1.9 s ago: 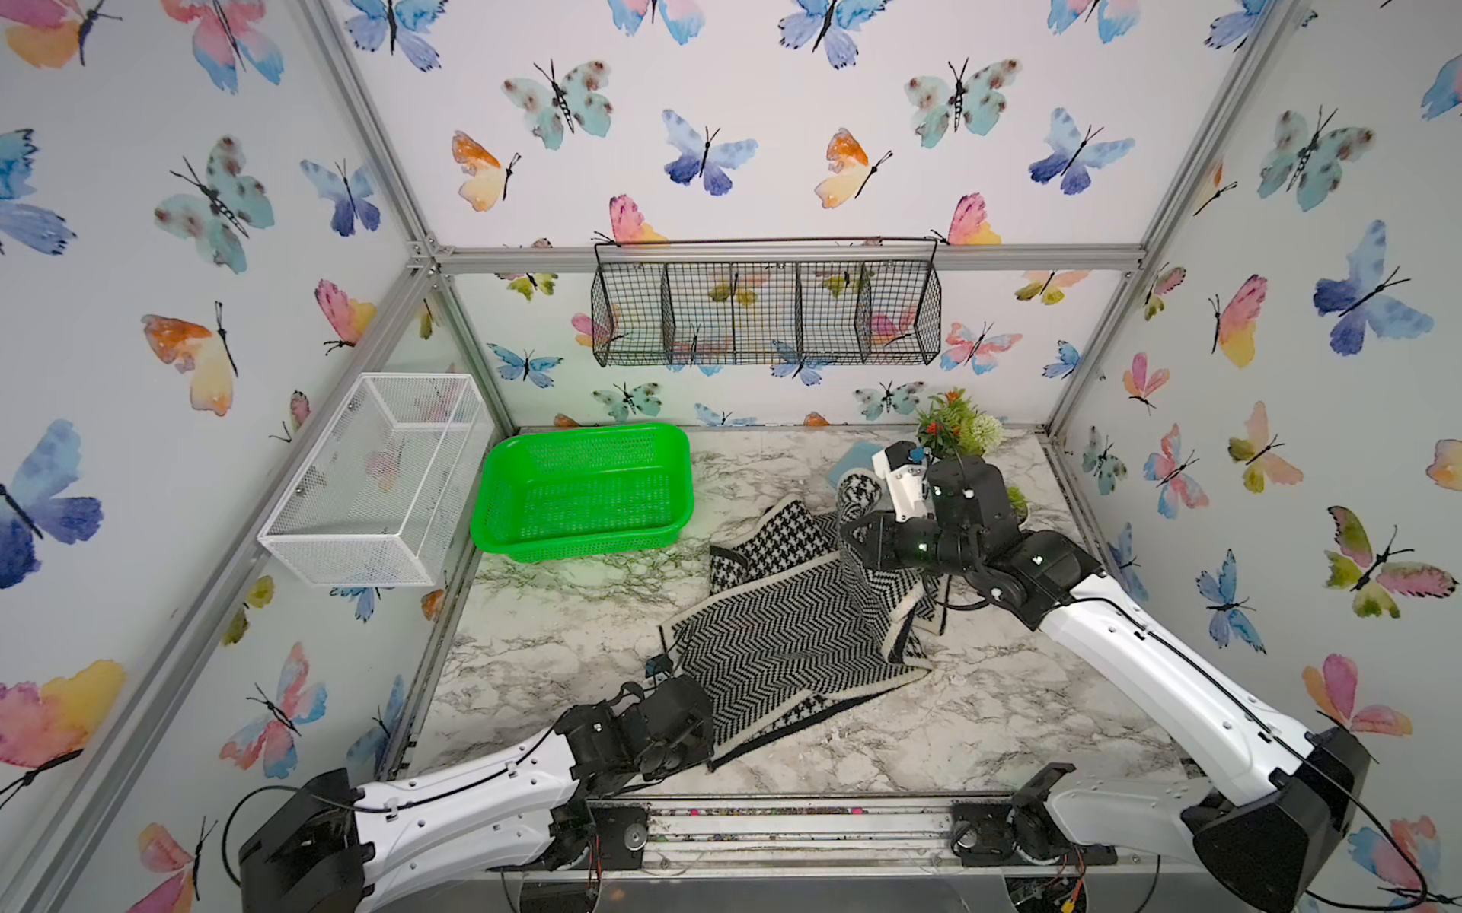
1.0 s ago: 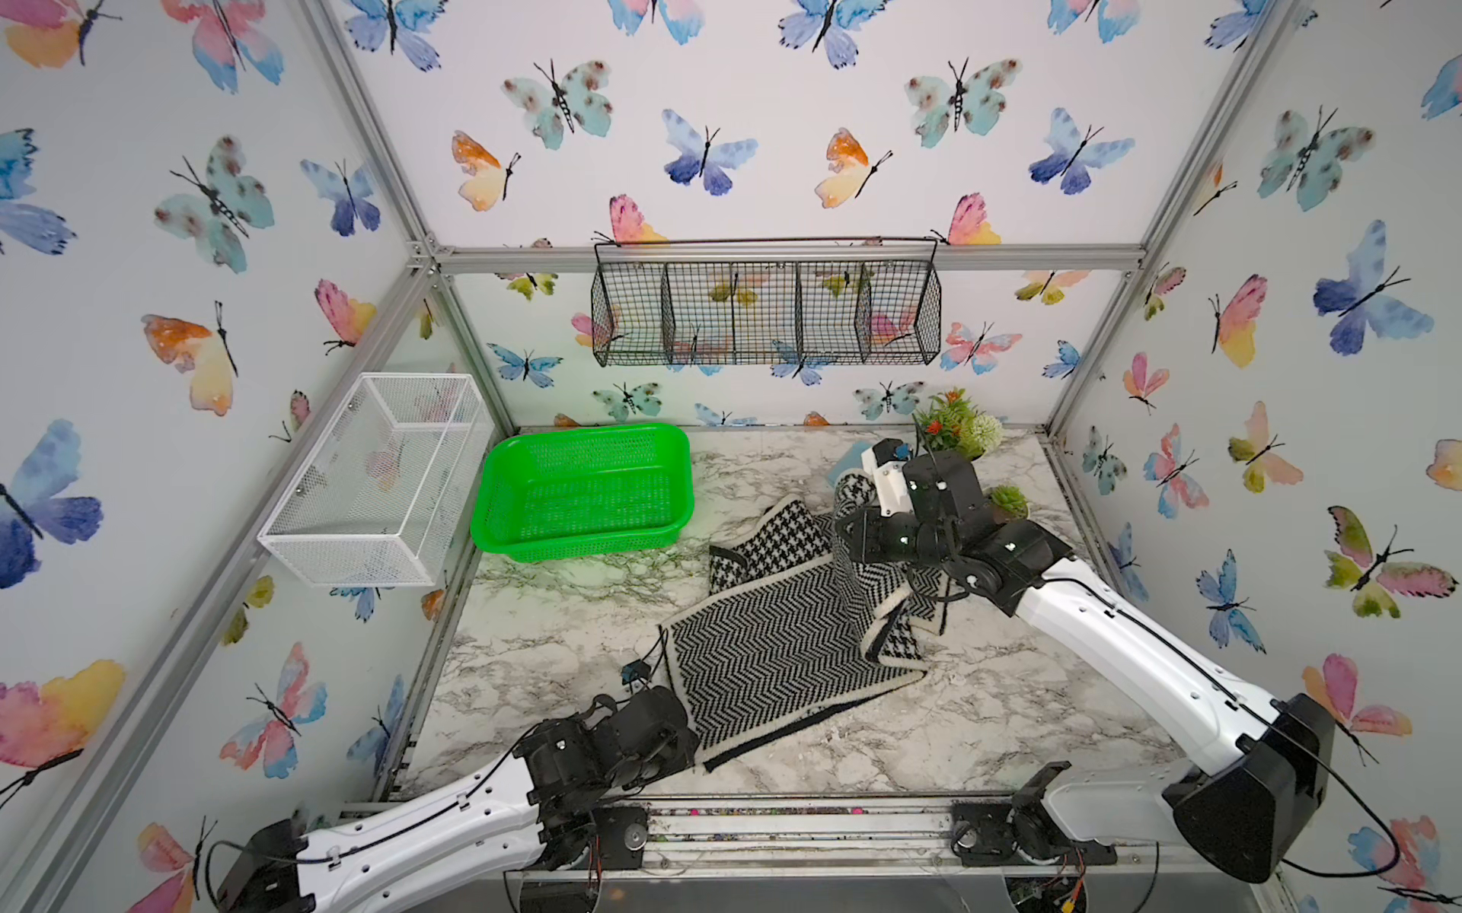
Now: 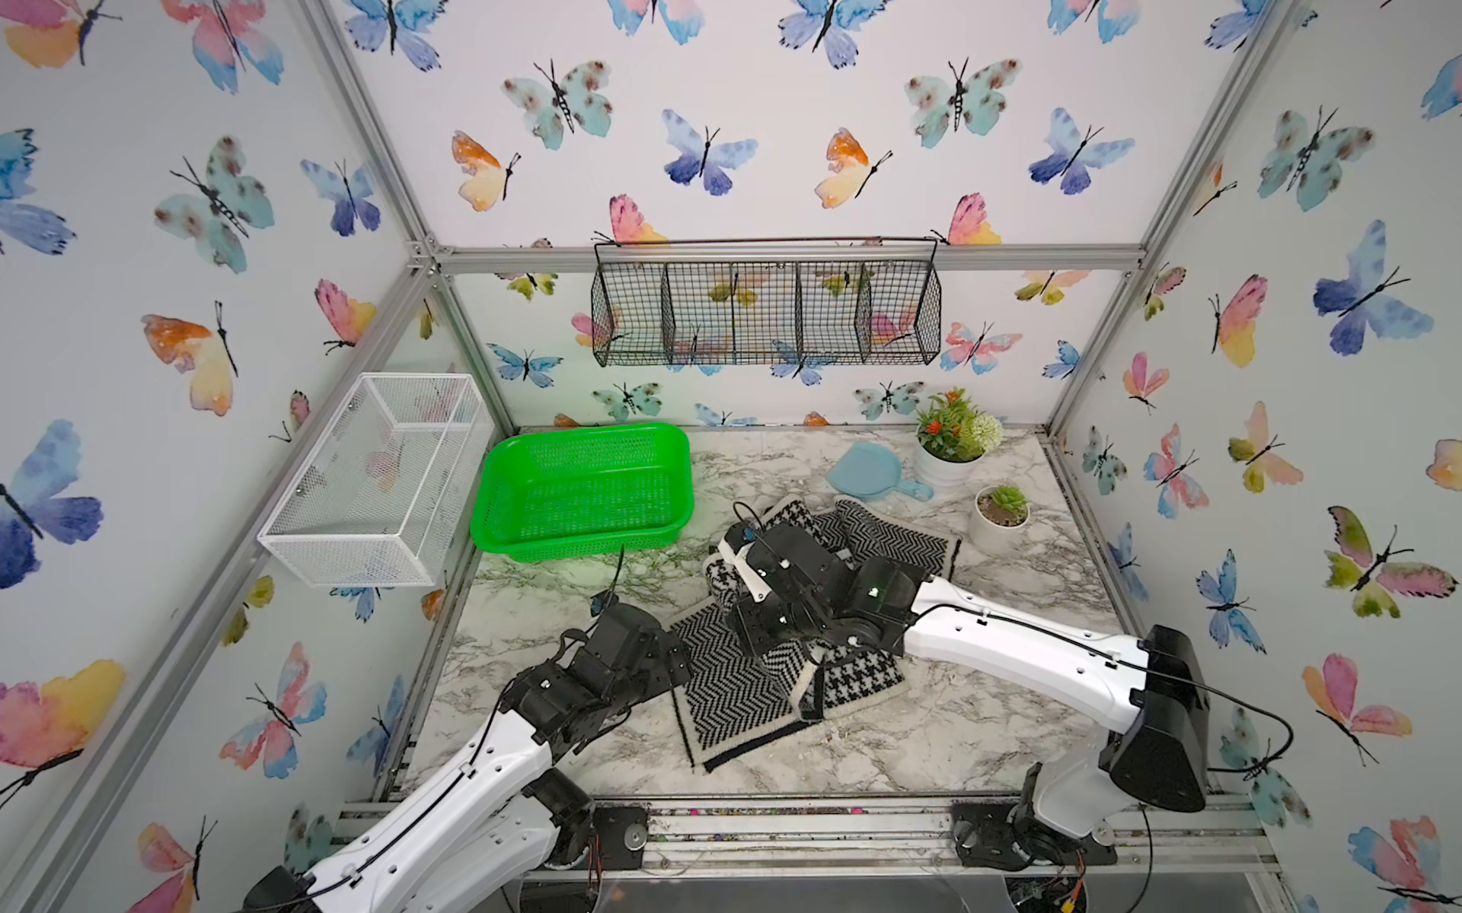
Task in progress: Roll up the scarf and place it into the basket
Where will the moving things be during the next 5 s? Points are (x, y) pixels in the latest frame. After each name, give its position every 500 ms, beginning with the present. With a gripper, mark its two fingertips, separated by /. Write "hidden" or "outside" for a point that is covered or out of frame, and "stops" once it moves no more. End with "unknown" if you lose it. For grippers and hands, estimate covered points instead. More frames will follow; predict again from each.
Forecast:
black-and-white houndstooth scarf: (772, 660) (770, 669) (774, 666) (783, 657) (781, 659) (774, 662) (731, 676) (713, 678) (728, 675) (731, 673) (708, 681)
robot's left gripper: (630, 680)/(687, 655) (631, 679)/(687, 653) (631, 672)/(687, 647) (690, 667)/(739, 644) (692, 689)/(738, 663) (681, 689)/(728, 661) (637, 662)/(684, 628) (626, 637)/(671, 604) (653, 713)/(693, 679) (646, 692)/(688, 656) (607, 671)/(652, 631)
robot's right gripper: (728, 620)/(729, 620) (693, 642)/(694, 641) (688, 632)/(742, 615) (851, 623)/(903, 621) (854, 646)/(882, 645) (848, 660)/(851, 659) (798, 704)/(802, 704) (773, 719)/(775, 718) (778, 682)/(832, 676) (811, 635)/(867, 629) (787, 684)/(842, 673)

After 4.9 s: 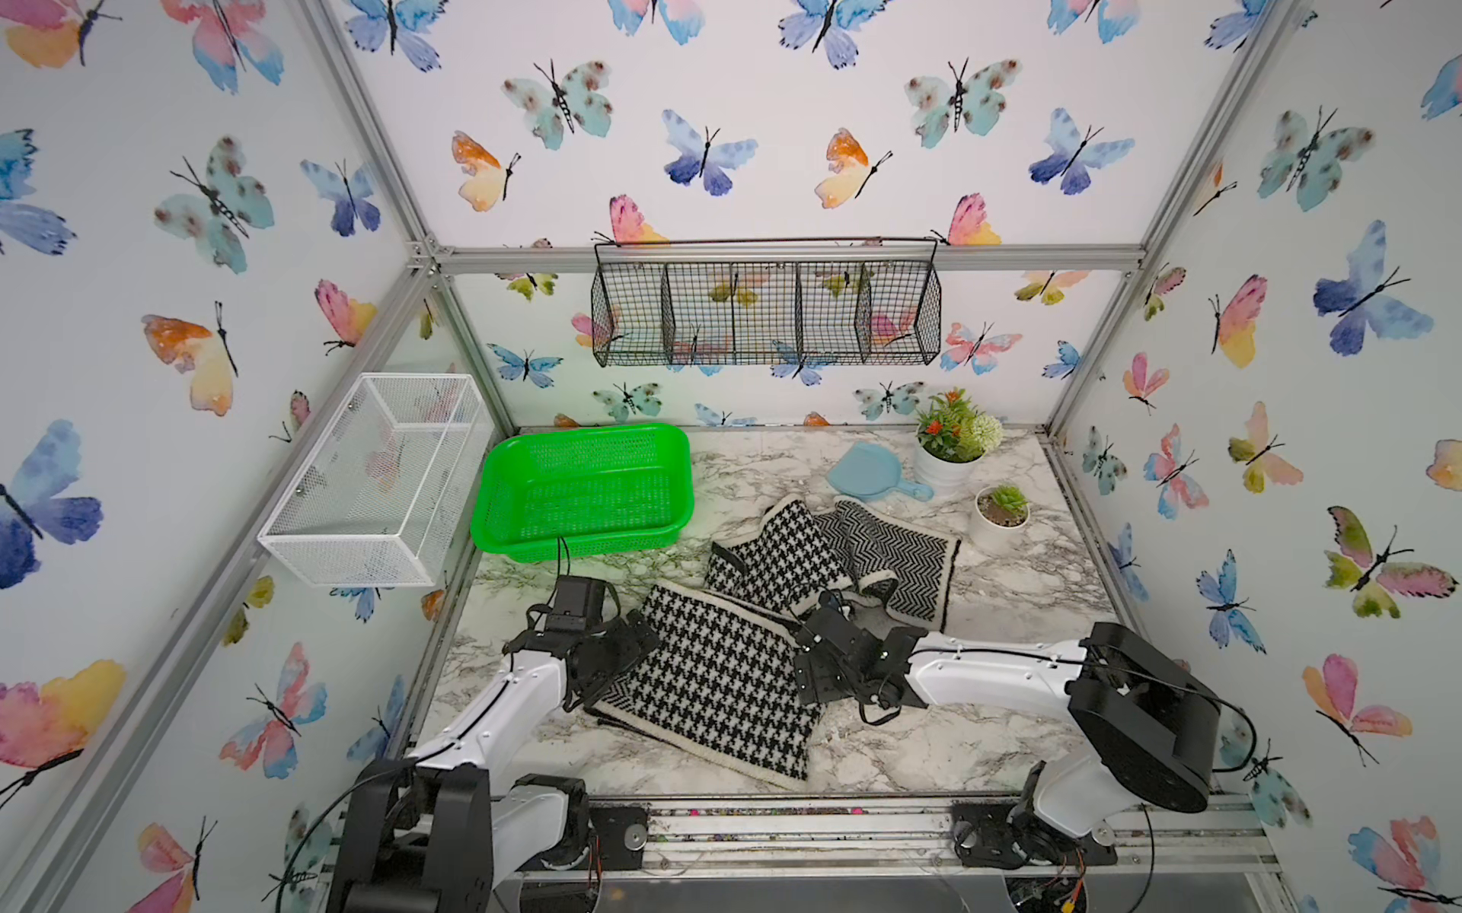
black-and-white houndstooth scarf: (713, 680) (690, 686) (687, 676) (689, 662) (683, 660) (681, 660) (673, 652) (656, 639) stops
robot's left gripper: (611, 679)/(655, 639) (587, 627)/(633, 590) (618, 689)/(660, 650) (619, 649)/(659, 609) (608, 617)/(650, 578) (655, 676)/(696, 641) (637, 680)/(675, 637) (614, 640)/(655, 600) (607, 622)/(645, 581) (602, 623)/(635, 579) (587, 618)/(622, 575)
robot's right gripper: (801, 670)/(856, 660) (757, 704)/(812, 689) (782, 677)/(838, 662) (772, 681)/(828, 665) (748, 687)/(802, 667) (754, 683)/(807, 658) (735, 704)/(786, 675) (721, 703)/(768, 660) (687, 755)/(708, 693) (696, 742)/(703, 709) (688, 729)/(688, 728)

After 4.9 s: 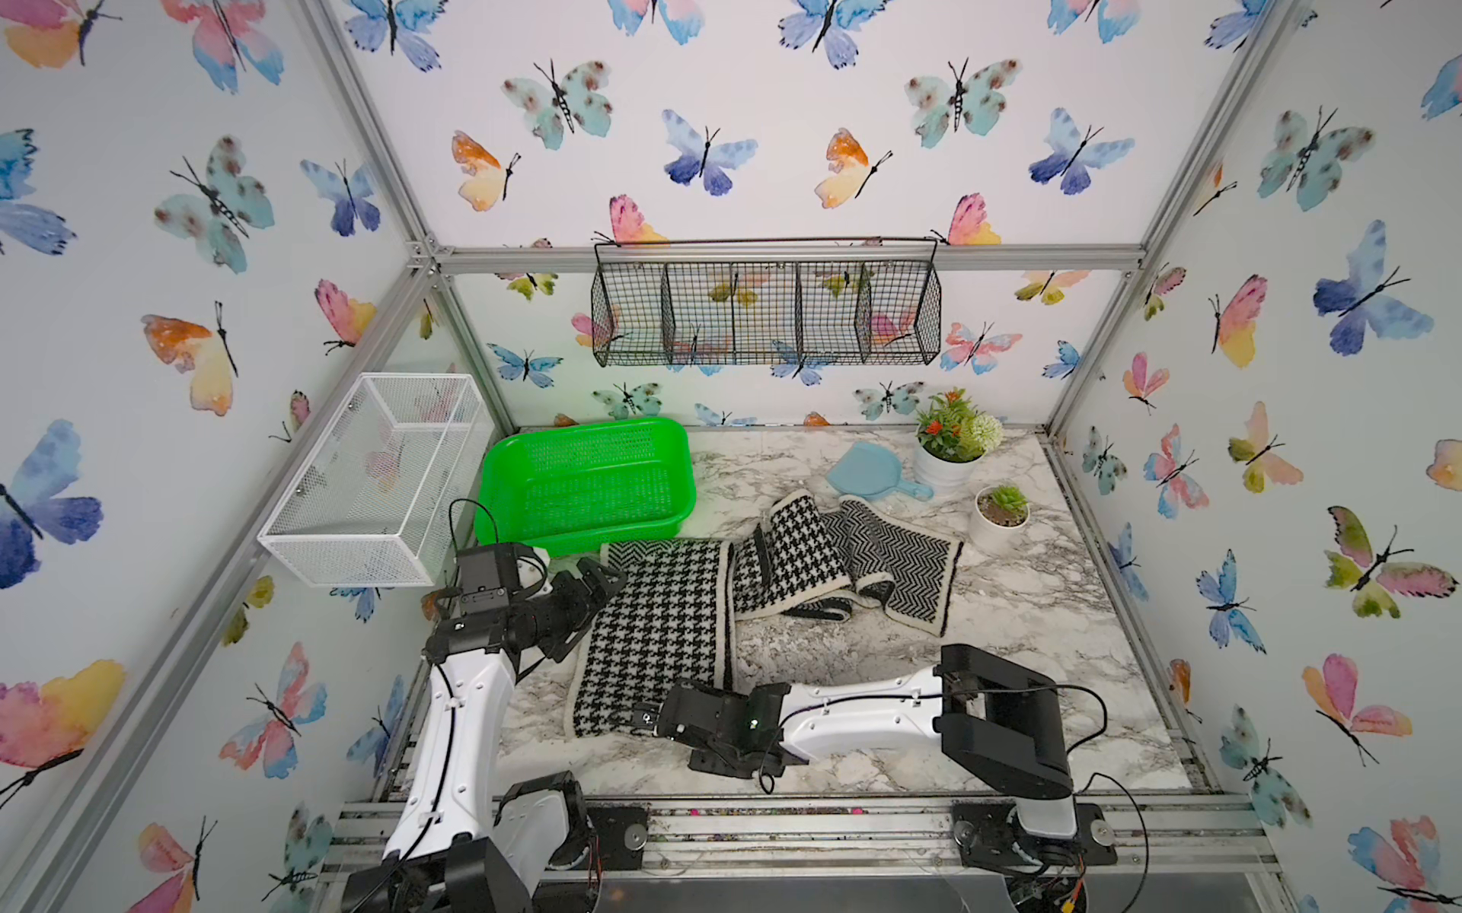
robot's left gripper: (591, 621)/(625, 577) (565, 606)/(606, 565) (566, 610)/(609, 572) (601, 639)/(637, 605) (623, 672)/(654, 634) (623, 670)/(651, 629) (621, 661)/(648, 619) (621, 659)/(648, 617) (622, 655)/(648, 613) (606, 620)/(634, 580) (572, 602)/(607, 563)
robot's right gripper: (695, 724)/(696, 723) (672, 712)/(672, 711) (673, 664)/(673, 663) (690, 667)/(691, 666) (700, 661)/(702, 658) (711, 665)/(723, 650) (720, 657)/(743, 618) (693, 695)/(713, 644) (707, 677)/(711, 665) (696, 697)/(697, 693) (683, 715)/(685, 711)

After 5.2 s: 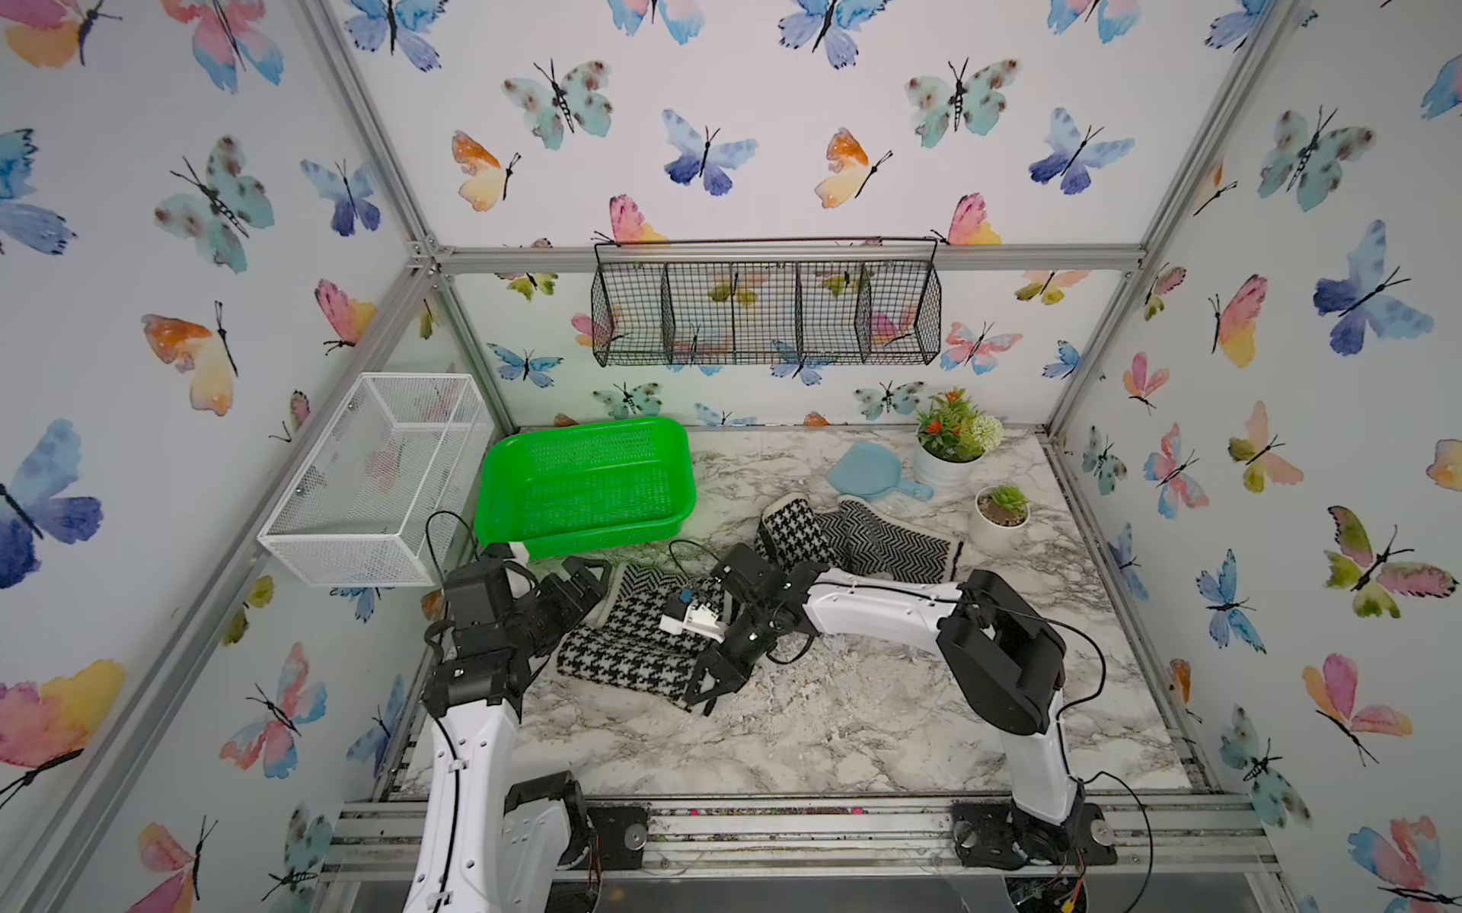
black-and-white houndstooth scarf: (649, 635) (658, 629) (664, 621) (667, 616) (664, 613) (658, 609) (658, 607) (656, 605) (654, 606) stops
robot's left gripper: (573, 605)/(608, 565) (589, 603)/(622, 568) (615, 625)/(642, 595) (624, 635)/(647, 603) (622, 623)/(643, 587) (619, 624)/(642, 587) (620, 624)/(643, 587) (621, 624)/(644, 587) (612, 612)/(636, 575) (593, 598)/(621, 562) (571, 584)/(605, 549)
robot's right gripper: (685, 700)/(686, 698) (702, 678)/(704, 677) (695, 660)/(697, 659) (697, 657)/(700, 657) (696, 645)/(709, 642) (668, 654)/(699, 617) (686, 682)/(711, 634) (693, 656)/(703, 633) (694, 658)/(695, 655) (678, 665)/(680, 663) (675, 662)/(676, 662)

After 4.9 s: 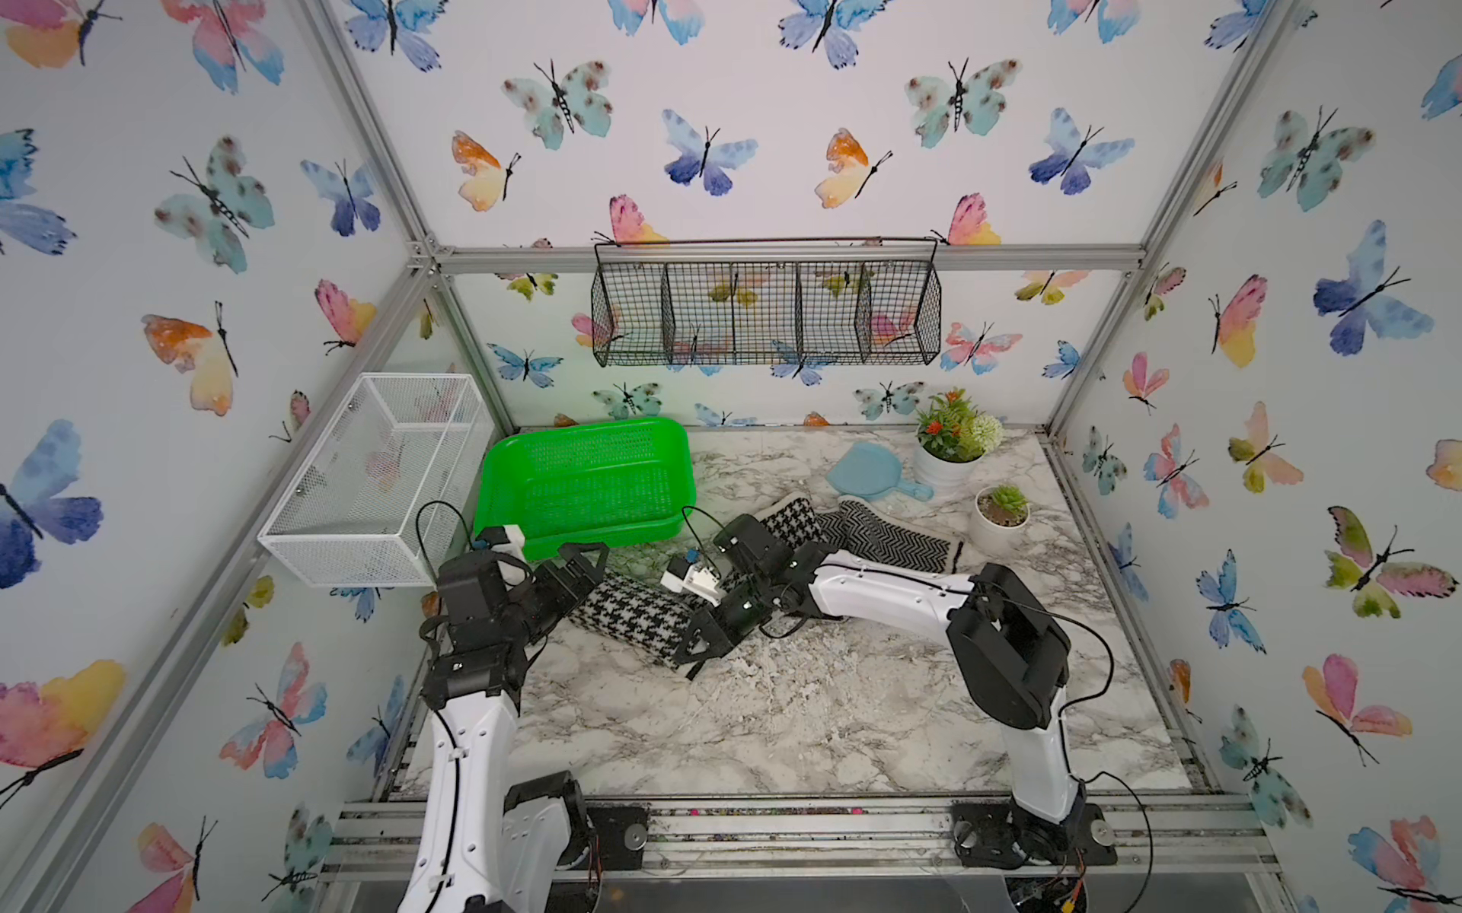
robot's left gripper: (571, 583)/(605, 548) (587, 597)/(619, 564) (613, 589)/(634, 562) (622, 591)/(634, 559) (614, 601)/(625, 561) (613, 601)/(625, 560) (613, 600)/(625, 559) (605, 595)/(622, 555) (598, 613)/(621, 575) (611, 634)/(633, 596) (630, 636)/(653, 599)
robot's right gripper: (673, 661)/(675, 660) (686, 643)/(687, 643) (685, 635)/(686, 635) (682, 626)/(686, 626) (673, 596)/(712, 574) (663, 629)/(703, 593) (672, 624)/(690, 607) (671, 635)/(673, 634) (675, 627)/(677, 627) stops

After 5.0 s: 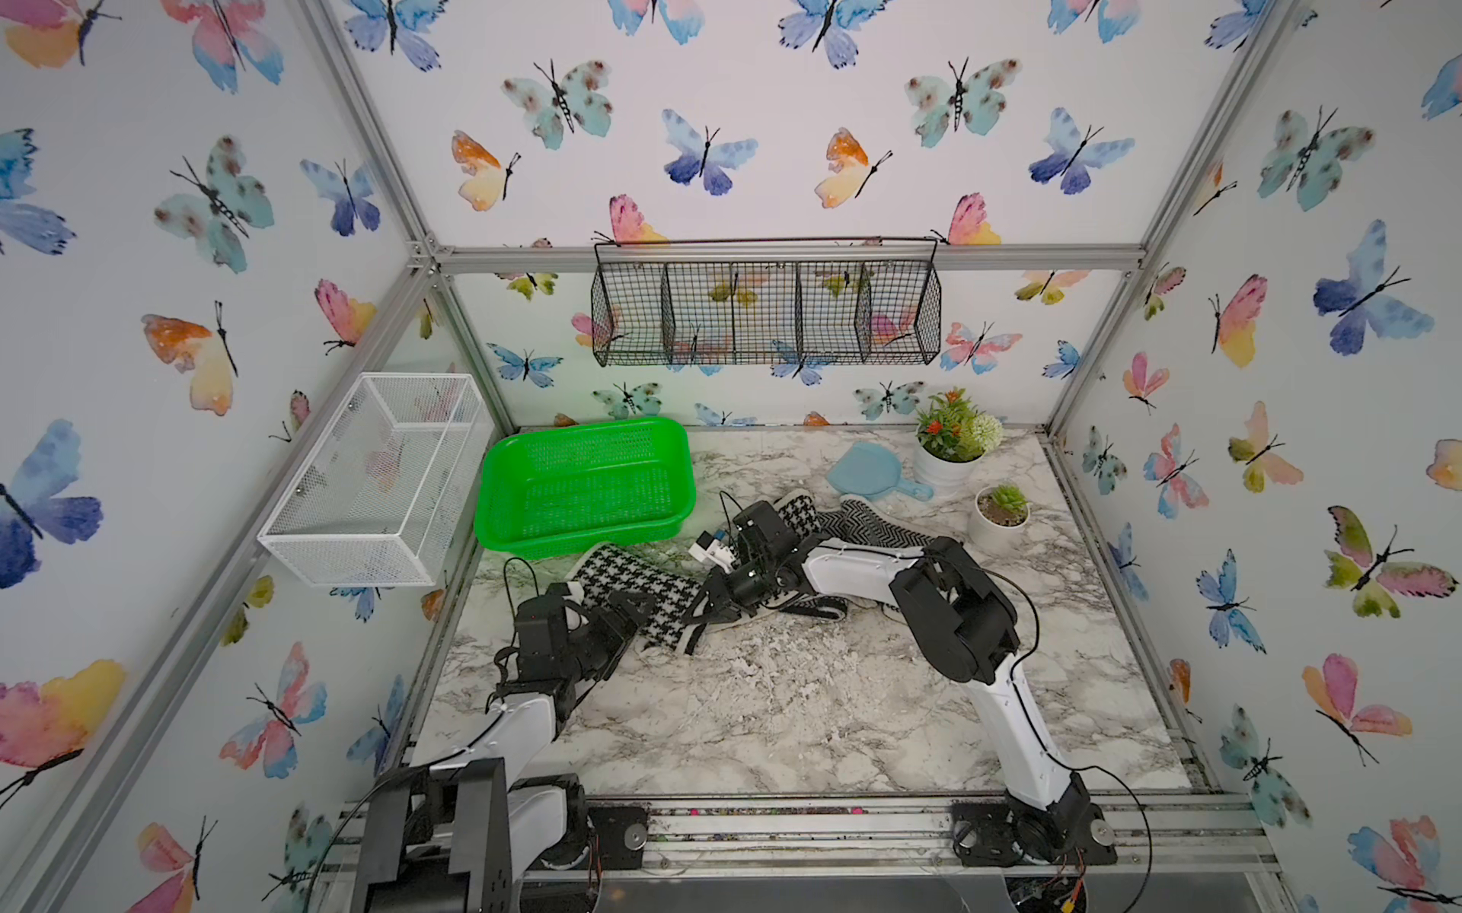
black-and-white houndstooth scarf: (640, 596) (644, 593) (642, 589) (619, 489) (592, 467) (569, 494) (570, 500) stops
black-and-white houndstooth scarf: (822, 566) (822, 566) (820, 568) (805, 575) (800, 577) (800, 577) (800, 577) (800, 577) (800, 577) (798, 576) (788, 573)
robot's left gripper: (630, 636)/(653, 599) (631, 615)/(652, 579) (640, 589)/(641, 587) (607, 484)/(609, 481) (590, 451)/(592, 447) (569, 496)/(571, 493) (554, 521)/(574, 491) (555, 509)/(579, 477) (595, 517)/(623, 487) (608, 554)/(640, 527) (645, 586)/(684, 572)
robot's right gripper: (681, 618)/(682, 619) (682, 618)/(684, 619) (678, 618)/(708, 622) (707, 553)/(741, 538) (719, 574)/(756, 560) (723, 574)/(763, 561) (733, 568)/(778, 556) (731, 574)/(772, 562) (724, 566)/(751, 558) (715, 569)/(725, 567) (685, 545)/(695, 545)

